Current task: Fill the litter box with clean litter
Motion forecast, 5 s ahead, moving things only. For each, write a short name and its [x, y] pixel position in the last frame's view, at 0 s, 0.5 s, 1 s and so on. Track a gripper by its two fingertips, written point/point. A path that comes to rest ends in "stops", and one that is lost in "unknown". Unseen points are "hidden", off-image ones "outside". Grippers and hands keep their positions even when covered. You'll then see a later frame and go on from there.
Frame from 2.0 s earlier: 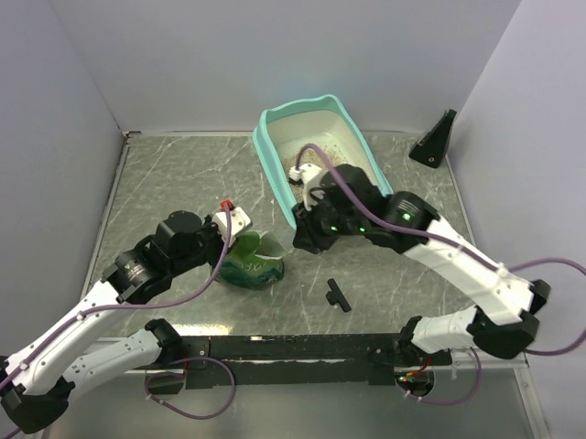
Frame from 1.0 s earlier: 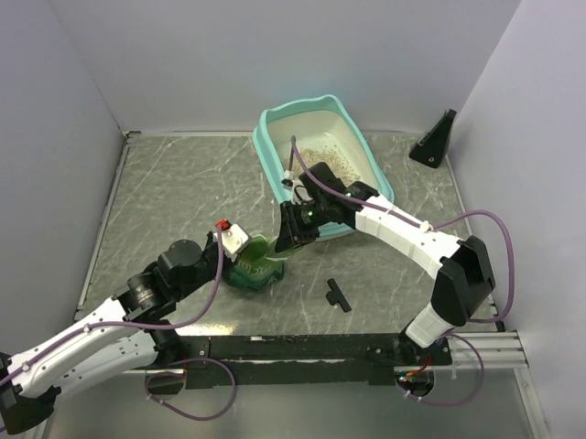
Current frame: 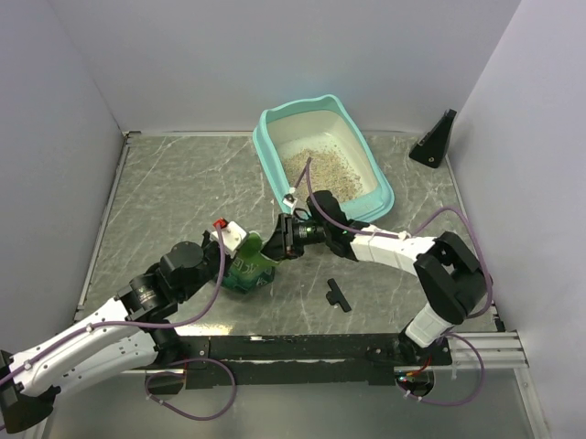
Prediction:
clear plastic scoop: [255, 257] [257, 254] [270, 250] [281, 253] [288, 257] [294, 261] [298, 263] [301, 263] [302, 263] [298, 258] [294, 254]
robot's left gripper: [240, 239]/[240, 239] [238, 239]/[238, 239] [238, 239]/[238, 239] [239, 239]/[239, 239] [241, 240]/[241, 240] [248, 242]/[248, 242] [251, 243]/[251, 243] [246, 240]/[246, 240] [238, 236]/[238, 236] [223, 231]/[223, 231] [217, 230]/[217, 230]
robot's right gripper: [258, 257]/[261, 259] [265, 256]/[268, 257] [287, 256]/[290, 258] [306, 258]/[308, 259] [315, 261]/[317, 263] [320, 265]/[322, 267] [325, 268]/[327, 270] [332, 271]/[334, 273] [333, 272]/[335, 274] [332, 268]/[333, 271] [328, 263]/[328, 265]

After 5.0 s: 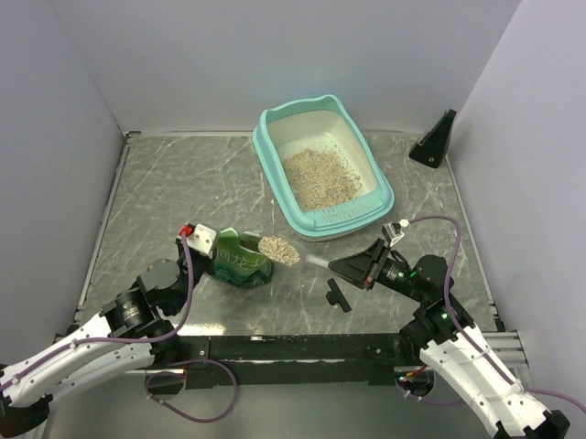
clear plastic scoop: [294, 255] [298, 232] [310, 201] [326, 185] [335, 174] [348, 177] [341, 171] [316, 217] [297, 247] [285, 249] [282, 237]
robot's left gripper: [217, 230]/[217, 230] [216, 230]/[216, 230] [216, 229]/[216, 229] [217, 229]/[217, 229] [217, 228]/[217, 228] [217, 228]/[217, 228] [219, 229]/[219, 229] [224, 230]/[224, 230] [227, 231]/[227, 231] [230, 233]/[230, 233] [232, 234]/[232, 234]
robot's right gripper: [328, 263]/[328, 266] [330, 245]/[330, 248] [335, 213]/[334, 216] [346, 201]/[346, 205] [346, 159]/[350, 163] [355, 174]/[361, 176] [348, 172]/[356, 172] [343, 222]/[349, 219] [326, 253]/[331, 250] [312, 246]/[317, 243] [311, 232]/[316, 229]

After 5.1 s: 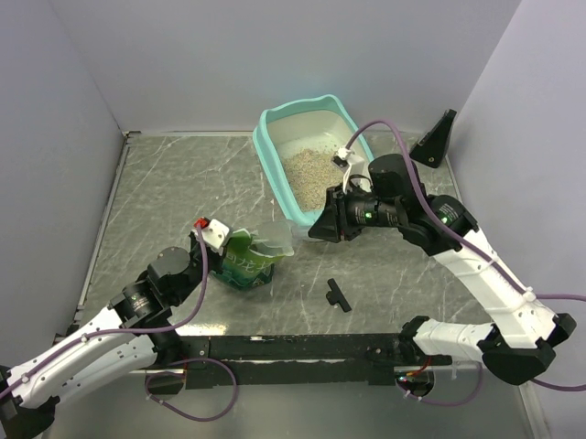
clear plastic scoop: [282, 234] [284, 240] [288, 245] [277, 250] [260, 252] [249, 258] [254, 261] [267, 261] [277, 262] [284, 263] [288, 264]
robot's left gripper: [232, 234]/[232, 234] [232, 236]/[232, 236] [232, 235]/[232, 235] [233, 236]/[233, 236] [233, 235]/[233, 235] [232, 236]/[232, 236] [231, 237]/[231, 237] [229, 236]/[229, 236] [231, 235]/[231, 235] [240, 237]/[240, 237] [245, 240]/[245, 240]
robot's right gripper: [310, 232]/[315, 229] [313, 239]/[319, 236] [321, 249]/[326, 245] [296, 251]/[302, 247] [270, 252]/[276, 250] [253, 262]/[258, 262] [262, 264]/[265, 265] [286, 266]/[288, 267] [304, 267]/[305, 269] [310, 270]/[312, 271] [315, 270]/[317, 272]

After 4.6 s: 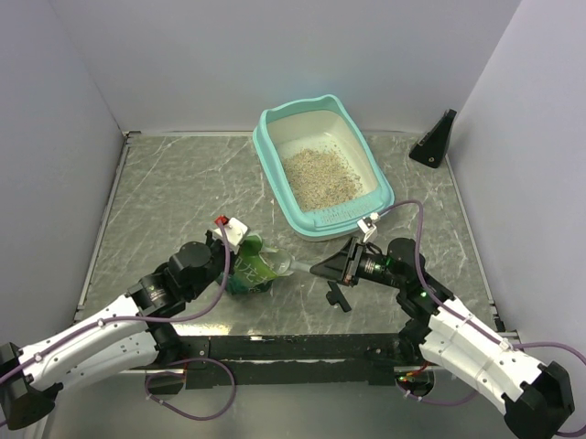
clear plastic scoop: [285, 263] [290, 265] [292, 264] [291, 261] [291, 259] [290, 245] [298, 211] [319, 181] [340, 165] [343, 164] [321, 202]
robot's left gripper: [242, 238]/[242, 238] [244, 239]/[244, 239] [239, 236]/[239, 236] [231, 234]/[231, 234] stops
robot's right gripper: [311, 269]/[313, 271] [319, 270]/[321, 272] [324, 278]/[326, 279] [329, 281]/[329, 283] [327, 276]/[327, 278] [328, 259]/[327, 261] [327, 229]/[327, 232] [346, 199]/[345, 204] [352, 160]/[356, 164] [344, 165]/[351, 166] [345, 187]/[352, 186]

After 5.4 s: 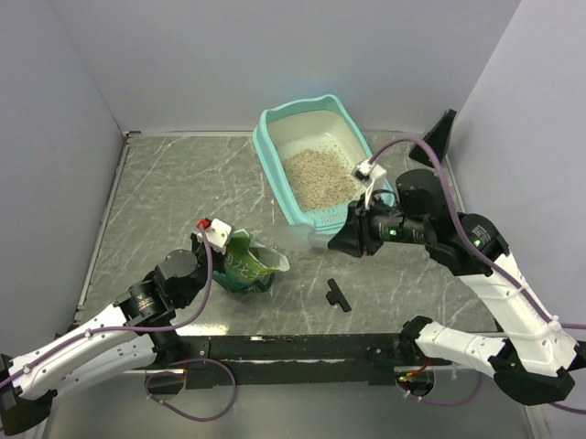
clear plastic scoop: [301, 238] [293, 259] [279, 259] [266, 260] [255, 263] [257, 265] [267, 266] [277, 264] [284, 264] [290, 268] [295, 271]
robot's left gripper: [229, 233]/[229, 233] [229, 233]/[229, 233] [236, 236]/[236, 236] [240, 240]/[240, 240] stops
robot's right gripper: [329, 243]/[334, 239] [320, 262]/[325, 258] [292, 258]/[297, 255] [271, 257]/[277, 256] [260, 263]/[265, 264] [266, 269]/[269, 270] [284, 273]/[287, 273] [299, 272]/[302, 273] [313, 273]/[315, 274] [320, 281]/[321, 282] [327, 286]/[328, 287]

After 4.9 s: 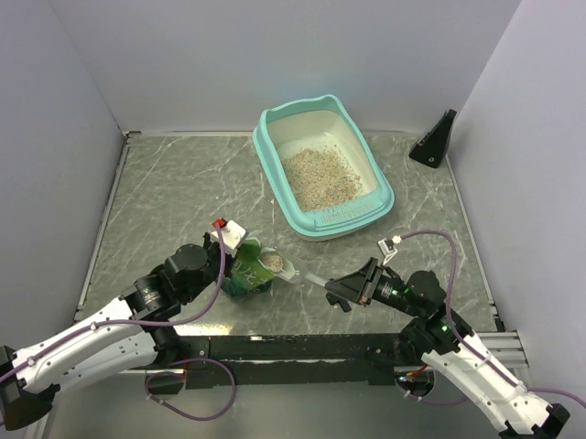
clear plastic scoop: [294, 271] [298, 273] [300, 263] [303, 227] [311, 185] [330, 167] [340, 159] [347, 167] [380, 205] [402, 234] [392, 235]
robot's right gripper: [325, 285]/[326, 286] [331, 288]/[332, 290] [335, 283]/[335, 284] [336, 250]/[335, 251] [330, 215]/[330, 218] [343, 169]/[346, 173] [339, 170]/[346, 171] [346, 170]/[354, 169] [404, 208]/[412, 210] [414, 232]/[421, 235] [398, 230]/[414, 239]

